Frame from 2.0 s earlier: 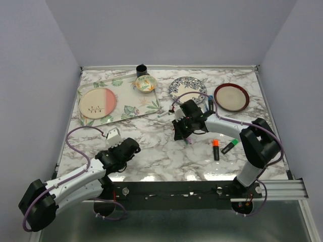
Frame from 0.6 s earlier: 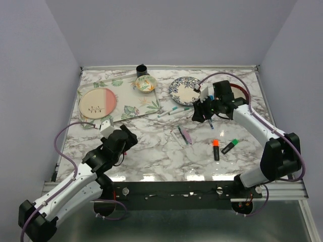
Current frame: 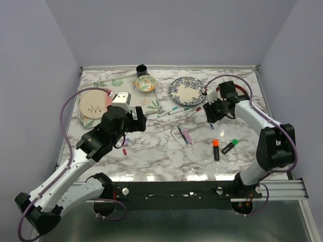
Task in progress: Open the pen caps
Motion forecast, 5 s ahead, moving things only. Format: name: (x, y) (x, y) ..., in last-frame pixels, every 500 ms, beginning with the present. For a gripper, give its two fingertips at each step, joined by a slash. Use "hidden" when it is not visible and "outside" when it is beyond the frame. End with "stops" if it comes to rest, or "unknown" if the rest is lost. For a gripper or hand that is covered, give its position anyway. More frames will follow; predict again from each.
orange highlighter with black body: (216, 151) (216, 151) hidden hidden (216, 151) (212, 145) (203, 136) (197, 123) (202, 122) stops
orange highlighter cap: (216, 143) (216, 143) hidden hidden hidden hidden hidden (202, 131) (202, 130) hidden hidden
robot's left gripper: (128, 117)/(146, 118) (124, 124)/(141, 127) (122, 123)/(140, 126) (122, 123)/(139, 125) (122, 123)/(139, 125) (122, 123)/(139, 125) (123, 122)/(140, 125) (137, 123)/(152, 127) (170, 138)/(183, 142) (200, 128)/(208, 129) (199, 133)/(201, 134)
robot's right gripper: (208, 121)/(214, 117) (212, 142)/(215, 135) (220, 158)/(213, 146) (221, 159)/(213, 149) (216, 153)/(208, 145) (210, 148)/(207, 146) (202, 140)/(201, 136) (193, 122)/(195, 119) (202, 118)/(204, 118) stops

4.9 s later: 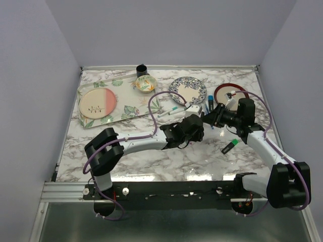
orange highlighter with black body: (202, 123) (204, 123) (197, 137) (189, 142) (185, 142) (188, 149) (188, 153) (192, 151) (195, 147) (194, 143) (194, 142)
orange highlighter cap: hidden hidden (189, 151) (184, 148) (180, 148) (180, 153) (180, 158) (173, 155) (160, 151) (148, 149) hidden
robot's left gripper: (197, 133)/(203, 134) (199, 133)/(202, 133) (194, 148)/(196, 149) (183, 156)/(185, 157) (181, 152)/(182, 153) (180, 159)/(182, 161) (179, 164)/(180, 166) (170, 159)/(171, 161) (162, 156)/(164, 158) (139, 146)/(141, 146) (129, 148)/(131, 148)
robot's right gripper: (200, 119)/(202, 120) (201, 118)/(203, 119) (211, 122)/(212, 124) (215, 118)/(215, 118) (194, 142)/(192, 129) (192, 162)/(185, 149) (186, 157)/(186, 157) (193, 148)/(193, 148) (195, 147)/(195, 147) (194, 142)/(194, 142) (194, 142)/(194, 142)

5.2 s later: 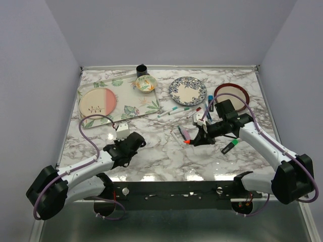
orange highlighter with black body: (194, 142) (192, 139) (194, 134) (195, 132) stops
green highlighter with black body: (230, 147) (230, 147) (230, 147) (230, 147) (230, 147) (230, 147) (230, 147) hidden (231, 147) (208, 130) (208, 122)
green highlighter cap: (235, 142) (235, 142) (235, 142) (235, 142) (235, 142) (235, 142) (235, 142) hidden (239, 145) (214, 134) (207, 129)
robot's left gripper: (128, 148)/(131, 148) (127, 147)/(131, 146) (126, 142)/(134, 140) (125, 136)/(139, 132) (124, 121)/(141, 120) (124, 122)/(142, 125) (121, 121)/(139, 124) (122, 121)/(140, 124) (123, 121)/(140, 124) (134, 120)/(148, 125) (165, 136)/(176, 139)
robot's right gripper: (194, 142)/(194, 142) (192, 139)/(192, 139) (194, 135)/(194, 135) (194, 131)/(195, 131) (191, 132)/(194, 131) (198, 127)/(202, 121) (222, 152)/(217, 143) (229, 155)/(223, 147) (228, 150)/(228, 150) (204, 126)/(204, 126) (209, 115)/(209, 115)

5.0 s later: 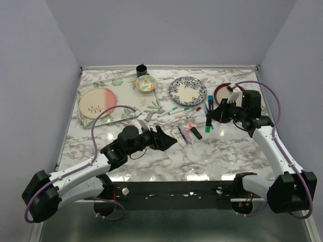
green highlighter with black body: (208, 122) (207, 123) (207, 125) (208, 129) (211, 129) (222, 122) (219, 123) (216, 123) (213, 123) (198, 129) (196, 136)
green highlighter cap: (207, 129) (204, 131) hidden hidden hidden hidden hidden hidden (131, 158) (134, 157) (133, 156)
robot's left gripper: (166, 136)/(176, 139) (195, 129)/(205, 130) (204, 130)/(209, 131) (207, 135)/(209, 136) (197, 146)/(199, 146) (170, 151)/(171, 151) (145, 152)/(146, 152) (132, 151)/(137, 151) (134, 145)/(140, 145) (131, 136)/(146, 136) (127, 128)/(145, 129)
robot's right gripper: (209, 115)/(209, 115) (208, 118)/(208, 118) (207, 117)/(207, 117) (213, 122)/(213, 122) (221, 123)/(221, 123) (228, 119)/(228, 119) (223, 120)/(223, 120) (222, 121)/(222, 121) (215, 120)/(215, 120) (199, 126)/(199, 126) (195, 132)/(196, 131)

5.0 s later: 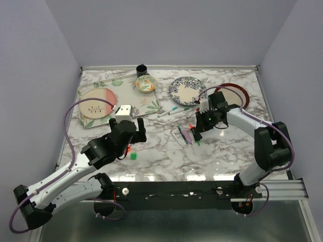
blue highlighter with black body: hidden hidden hidden (211, 103) (211, 103) (211, 103) (211, 103) (211, 103) (211, 103) (212, 104) (214, 110)
robot's right gripper: (196, 132)/(196, 132) (194, 130)/(198, 128) (202, 114)/(208, 110) (209, 110)/(212, 108) (208, 108)/(213, 106) (208, 105)/(214, 103) (210, 104)/(216, 102) (209, 105)/(215, 103) (210, 105)/(215, 103) (212, 109)/(216, 107) (214, 114)/(217, 113)

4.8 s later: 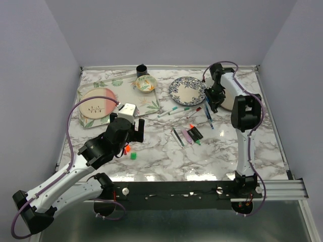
blue highlighter with black body: (211, 105) (218, 120) (220, 123) (218, 120) (208, 124) (201, 129) (198, 131) (195, 135) (191, 137) stops
blue highlighter cap: (207, 99) (214, 115) (215, 117) (214, 114) (204, 117) hidden hidden hidden hidden hidden hidden
robot's left gripper: (125, 124)/(143, 128) (125, 124)/(143, 128) (126, 124)/(143, 129) (135, 126)/(151, 130) (171, 130)/(182, 130) (187, 125)/(197, 123) (192, 124)/(196, 123) (180, 123)/(181, 122) (147, 121)/(148, 120) (138, 138)/(139, 138) (133, 142)/(139, 141)
robot's right gripper: (213, 110)/(215, 109) (219, 125)/(222, 123) (221, 129)/(225, 127) (222, 129)/(224, 128) (205, 132)/(206, 130) (201, 135)/(202, 133) (199, 136)/(200, 134) (190, 135)/(191, 132) (194, 141)/(195, 139) stops

